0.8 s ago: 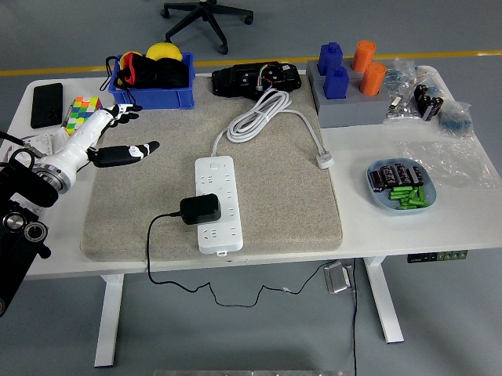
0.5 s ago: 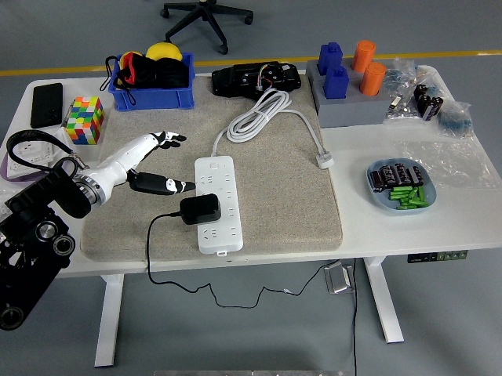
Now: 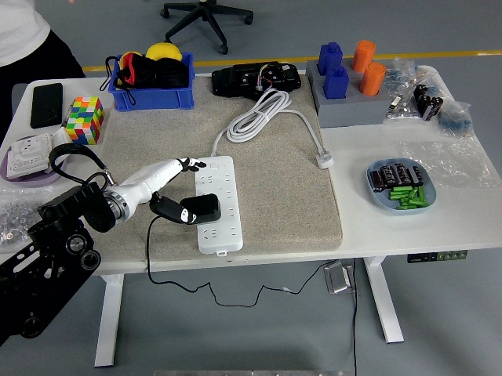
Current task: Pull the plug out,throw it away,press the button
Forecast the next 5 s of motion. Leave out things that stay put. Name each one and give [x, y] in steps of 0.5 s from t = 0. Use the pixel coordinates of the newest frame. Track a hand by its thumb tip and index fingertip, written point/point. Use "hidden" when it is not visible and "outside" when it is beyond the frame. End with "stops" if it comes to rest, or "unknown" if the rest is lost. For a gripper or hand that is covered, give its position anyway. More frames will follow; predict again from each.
black power adapter plug: [200, 209] [200, 209] [200, 209] [199, 208] [176, 194] [158, 185] [158, 188] [156, 188] [155, 188] [155, 188] hidden
white and black robot hand: [195, 219]/[206, 165] [205, 223]/[215, 182] [204, 224]/[212, 191] [203, 223]/[205, 193] [181, 208]/[180, 180] [165, 199]/[161, 172] [165, 202]/[160, 156] [183, 189]/[182, 132] [207, 166]/[213, 144] [207, 162]/[218, 163] [206, 163]/[217, 166]
human hand with wristwatch: outside [181, 133]/[227, 136] [191, 166]/[236, 173] [191, 167]/[236, 173] [196, 162]/[237, 170] [201, 157]/[240, 166] [204, 157]/[240, 165] stops

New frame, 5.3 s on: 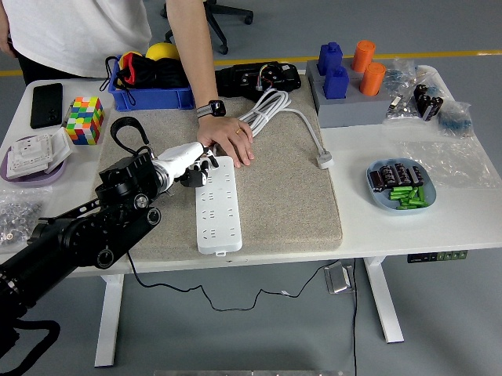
white and black robot hand: [206, 163]/[217, 166] [206, 164]/[217, 168] [187, 131]/[200, 132] [154, 131]/[154, 111] [137, 145]/[108, 105] [124, 135]/[87, 98] [118, 131]/[79, 94] [118, 130]/[79, 92] [118, 128]/[81, 90] [119, 128]/[82, 91] [116, 125]/[80, 89]
human hand with wristwatch: [206, 157]/[238, 166] [206, 157]/[238, 166] [204, 152]/[236, 160] [201, 144]/[233, 150] outside outside outside outside outside outside outside

